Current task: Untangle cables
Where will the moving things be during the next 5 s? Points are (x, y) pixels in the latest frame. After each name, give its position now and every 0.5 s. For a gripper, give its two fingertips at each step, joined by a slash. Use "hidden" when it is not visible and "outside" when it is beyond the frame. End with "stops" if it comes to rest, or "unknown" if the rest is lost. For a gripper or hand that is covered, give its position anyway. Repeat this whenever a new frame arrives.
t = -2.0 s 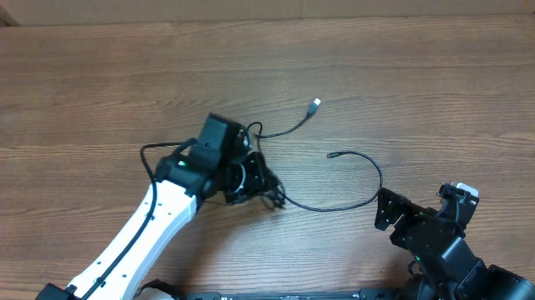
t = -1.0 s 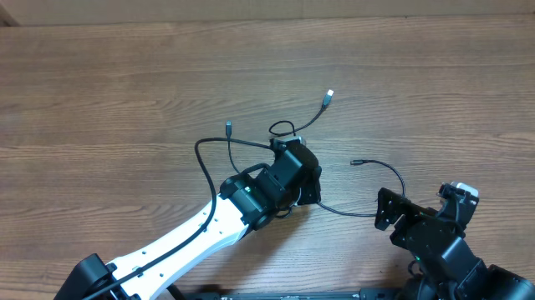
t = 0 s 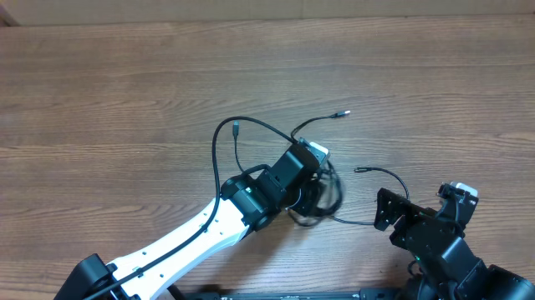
black cable 1: (297, 168) (300, 165) (301, 163) (301, 163) (302, 163) (303, 163) (303, 163) (303, 163) (303, 163) (301, 158) (293, 135)
black cable 2: (349, 197) (349, 195) (349, 194) (349, 194) (349, 194) (349, 194) (349, 194) (349, 194) (349, 194) (348, 193) (342, 185)
black cable 3: (318, 197) (322, 193) (324, 192) (324, 192) (324, 192) (324, 192) (324, 192) (324, 192) (324, 192) (322, 189) (311, 176)
robot's left gripper: (302, 178)/(322, 189) (282, 167)/(320, 187) (282, 156)/(304, 165) (306, 149)/(330, 165) (304, 151)/(332, 157) (321, 130)/(321, 130) (293, 120)/(293, 120) (266, 123)/(288, 127) (304, 143)/(325, 139) (324, 130)/(325, 129) (302, 74)/(302, 74)
robot's right gripper: (383, 193)/(425, 211) (383, 193)/(425, 211) (383, 193)/(425, 211) (383, 193)/(425, 211) (383, 193)/(425, 211) (383, 193)/(425, 211) (365, 193)/(403, 207) (346, 196)/(382, 206) (346, 194)/(383, 204) (348, 199)/(384, 212) (333, 188)/(370, 209)

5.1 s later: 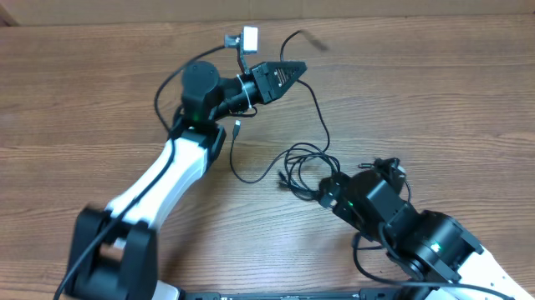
black cable 1: (291, 130) (284, 117) (284, 115) (280, 115) (386, 142) (322, 137) (330, 131) (338, 125) stops
black cable 2: (341, 183) (339, 182) (339, 182) (347, 175) (393, 171) (359, 183) (362, 178) (365, 173) stops
black cable 3: (309, 173) (304, 171) (303, 172) (328, 150) (390, 163) (311, 154) (332, 140) (353, 125) (359, 120) stops
robot's left gripper: (305, 68)/(305, 68) (294, 67)/(294, 67) (291, 68)/(291, 68) (241, 73)/(245, 74) (283, 95)/(303, 105) (291, 131)/(312, 136) (233, 162)/(269, 147) (223, 160)/(260, 145) (250, 138)/(280, 133) (295, 129)/(315, 131) (301, 128)/(320, 128)
robot's right gripper: (326, 185)/(360, 207) (296, 166)/(331, 182) (305, 137)/(316, 137) (357, 59)/(357, 59) (385, 47)/(385, 47) (366, 69)/(366, 69) (356, 109)/(398, 118) (336, 151)/(384, 165) (386, 196)/(433, 218) (383, 200)/(429, 227) (381, 192)/(425, 219)

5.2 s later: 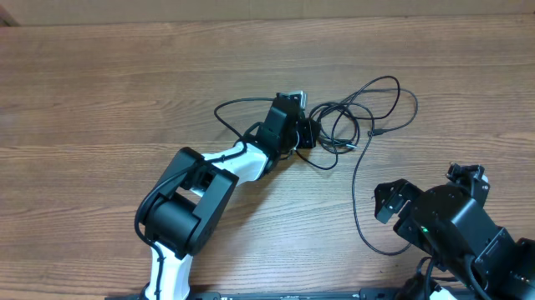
black cable 1: (341, 123) (324, 127) (283, 133) (285, 100) (287, 67) (308, 67) (335, 76) (408, 58) (512, 62) hidden hidden
black cable 2: (366, 171) (359, 171) (355, 175) (361, 172) (367, 168) (360, 180) (345, 197) (338, 191) stops
black cable 3: (359, 120) (348, 120) (347, 121) (347, 126) (347, 131) (340, 142) (327, 152) (315, 152) stops
robot's left gripper: (316, 126)/(320, 126) (295, 94)/(295, 94) (283, 88)/(283, 88) (234, 72)/(234, 72) (216, 84)/(216, 84) (220, 84)/(253, 88) (274, 117)/(310, 131) (273, 121)/(313, 130) (269, 135)/(310, 139) (266, 138)/(307, 139) (262, 137)/(304, 137)
robot's right gripper: (381, 191)/(424, 218) (364, 178)/(405, 204) (310, 147)/(350, 162) (257, 116)/(294, 105) (341, 71)/(341, 71) (342, 33)/(342, 33) (363, 21)/(363, 21) outside outside outside outside

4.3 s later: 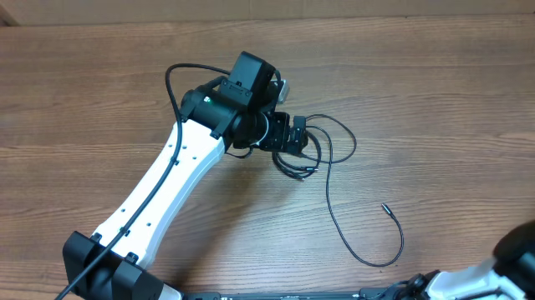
black cable 2: (336, 190) (336, 190) (336, 190) (336, 190) (336, 190) (334, 190) (323, 190) (324, 137) (358, 112) (379, 120) (392, 127)
black cable 3: (313, 151) (313, 151) (313, 151) (313, 151) (313, 151) (310, 151) (299, 150) (319, 148) (330, 148) (336, 149) (336, 158)
robot's left gripper: (266, 139)/(307, 141) (264, 138)/(306, 138) (253, 133)/(295, 134) (208, 148)/(252, 137) (205, 149)/(249, 138) (205, 149)/(249, 138) (221, 144)/(265, 138) (251, 147)/(293, 145) (248, 180)/(287, 176) (273, 173)/(309, 169) (284, 133)/(314, 135)
robot's right gripper: outside outside (505, 55)/(533, 84) (333, 132)/(350, 128) (324, 138)/(337, 134) (319, 143)/(319, 143) (323, 133)/(323, 133) (355, 108)/(355, 108) (443, 46)/(443, 46) (416, 71)/(416, 71) (436, 69)/(436, 69)

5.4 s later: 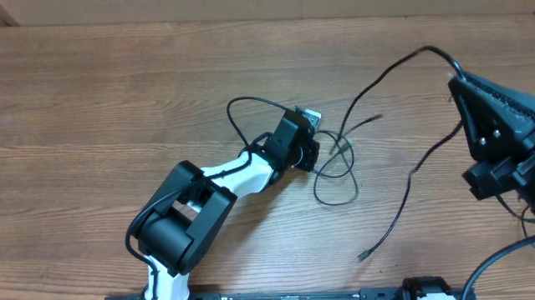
black cable 2: (401, 133) (418, 104) (439, 112) (363, 170) (338, 147) (354, 137) (345, 159) (313, 203) (300, 224) stops
black cable 3: (336, 165) (255, 125) (294, 148) (318, 163) (318, 166) (309, 170) (311, 171) (313, 173) (307, 173) (287, 171) (283, 169)
robot's left gripper: (312, 144)/(313, 145) (201, 127)/(201, 127) (254, 162)/(255, 162) (314, 133)/(314, 133) (333, 128)/(333, 128) (268, 168)/(268, 167) (270, 159)/(270, 159) (309, 154)/(309, 154) (273, 165)/(273, 165) (229, 163)/(233, 159) (210, 172)/(236, 147)
robot's right gripper: (456, 77)/(456, 77) (525, 54)/(525, 54) outside (395, 104)/(395, 104) (340, 95)/(340, 95) (417, 108)/(417, 108) (385, 95)/(386, 95) (333, 101)/(333, 100) (350, 148)/(372, 146) (304, 172)/(334, 178) (246, 179)/(271, 191)

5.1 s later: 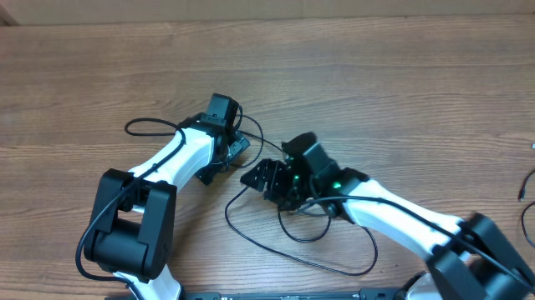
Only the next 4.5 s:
black cable 2: (298, 227) (305, 218) (345, 195) (395, 181) (424, 171) (435, 158) (422, 125) (422, 100) (436, 55) (466, 68)
black cable 3: (283, 169) (283, 167) (281, 155) (292, 153) (299, 155) (299, 154) (301, 152) (308, 155) stops
robot's right gripper: (244, 181)/(263, 193) (255, 171)/(255, 171) (337, 171)/(337, 171) (453, 110)/(453, 110) (331, 143)/(331, 143) (520, 27)/(520, 27) outside outside outside outside

